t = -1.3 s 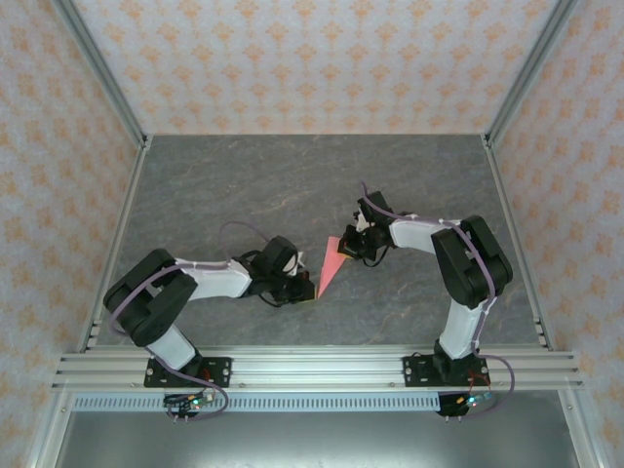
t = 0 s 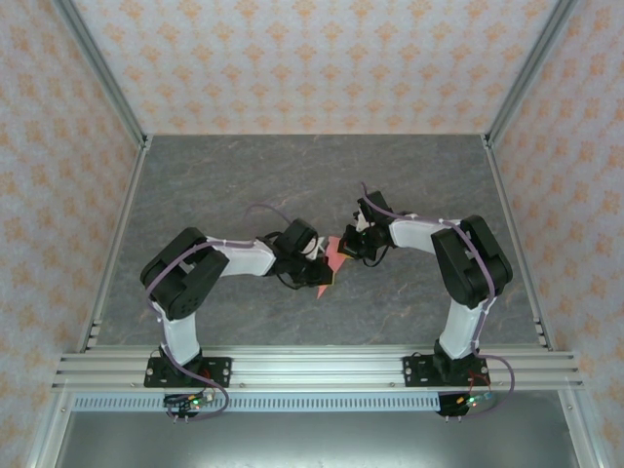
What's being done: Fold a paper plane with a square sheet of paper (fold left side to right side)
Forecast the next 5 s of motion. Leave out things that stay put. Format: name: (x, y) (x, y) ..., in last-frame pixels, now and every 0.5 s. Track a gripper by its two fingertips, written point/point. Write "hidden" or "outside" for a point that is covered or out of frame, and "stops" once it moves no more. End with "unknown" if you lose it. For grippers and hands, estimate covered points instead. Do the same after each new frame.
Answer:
pink paper plane: (333, 260) (333, 260) (333, 260) (335, 260) (335, 259) (335, 259) (310, 268) (324, 279) (324, 279) (324, 279) (325, 257)
robot's left gripper: (332, 284)/(332, 284) (322, 295)/(322, 295) (308, 303)/(308, 303) (274, 255)/(283, 254) (239, 243)/(258, 239) (231, 245)/(250, 241) (225, 246)/(246, 242) (223, 246)/(245, 240) (228, 244)/(255, 238) (233, 241)/(262, 238) (232, 241)/(261, 237)
robot's right gripper: (341, 253)/(341, 253) (341, 253)/(341, 254) (341, 252)/(342, 252) (346, 224)/(366, 230) (325, 248)/(349, 249) (341, 253)/(341, 253) (326, 257)/(326, 257) (334, 264)/(349, 266) (323, 281)/(341, 279) (320, 287)/(333, 285) (322, 289)/(323, 289)

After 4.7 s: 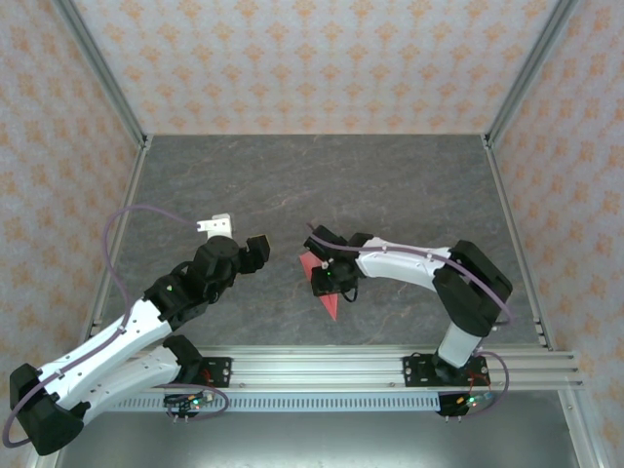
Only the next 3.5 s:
pink paper plane: (324, 279) (325, 243) (331, 223) (336, 217) stops
robot's left gripper: (233, 241)/(262, 238) (231, 240)/(259, 237) (230, 240)/(258, 237) (231, 243)/(259, 241) (233, 244)/(261, 242) (206, 230)/(238, 221) (165, 225)/(199, 213) (173, 228)/(205, 221)
robot's right gripper: (319, 291)/(330, 289) (322, 266)/(322, 266) (329, 219)/(330, 219) (332, 227)/(336, 227) (330, 228)/(339, 227) (343, 208)/(369, 205) (417, 211)/(454, 219) (427, 217)/(460, 227)

